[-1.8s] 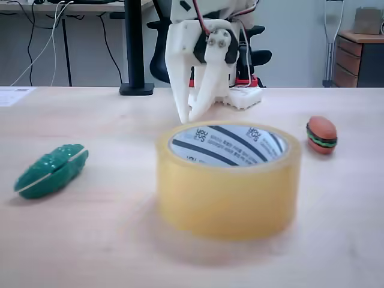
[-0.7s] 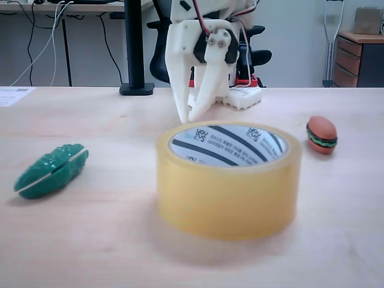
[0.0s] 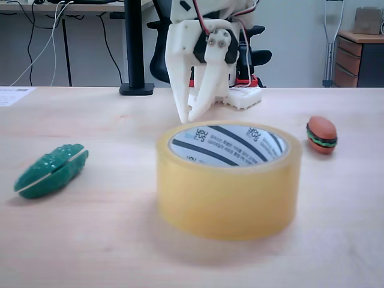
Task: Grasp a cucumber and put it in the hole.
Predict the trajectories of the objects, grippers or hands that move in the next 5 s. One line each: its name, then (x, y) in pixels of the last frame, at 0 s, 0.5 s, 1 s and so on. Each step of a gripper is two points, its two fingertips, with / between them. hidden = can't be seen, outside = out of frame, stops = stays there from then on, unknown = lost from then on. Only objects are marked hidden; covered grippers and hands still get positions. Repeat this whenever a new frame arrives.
green toy cucumber: (52, 172) (52, 172) (52, 172) (52, 172) (52, 172) (52, 172) (52, 172) (52, 172) (52, 172) (48, 169) (52, 162)
white robot gripper: (184, 123)/(191, 121) (182, 122)/(190, 120) (156, 54)/(175, 55) (106, 50)/(161, 56) (46, 92)/(141, 104) (23, 143)/(112, 157) (23, 166)/(112, 178) (23, 179)/(100, 191) (33, 174)/(79, 187) (39, 169)/(72, 183) (47, 160)/(76, 175)

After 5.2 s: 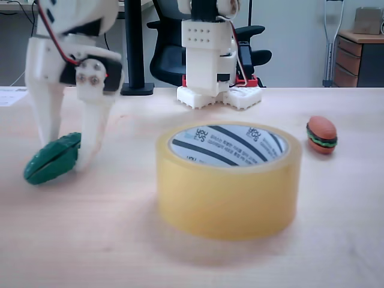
green toy cucumber: (56, 158) (46, 104) (125, 78) (203, 52) (259, 54) (231, 152) (233, 168) stops
white robot gripper: (50, 155)/(79, 170) (44, 103)/(72, 119) (121, 100)/(145, 109) (198, 96)/(218, 100) (256, 97)/(284, 98) (240, 111)/(323, 114) (211, 106)/(339, 81) (172, 82)/(272, 77) (146, 68)/(215, 78) (168, 96)/(200, 101) (177, 115)/(191, 115)

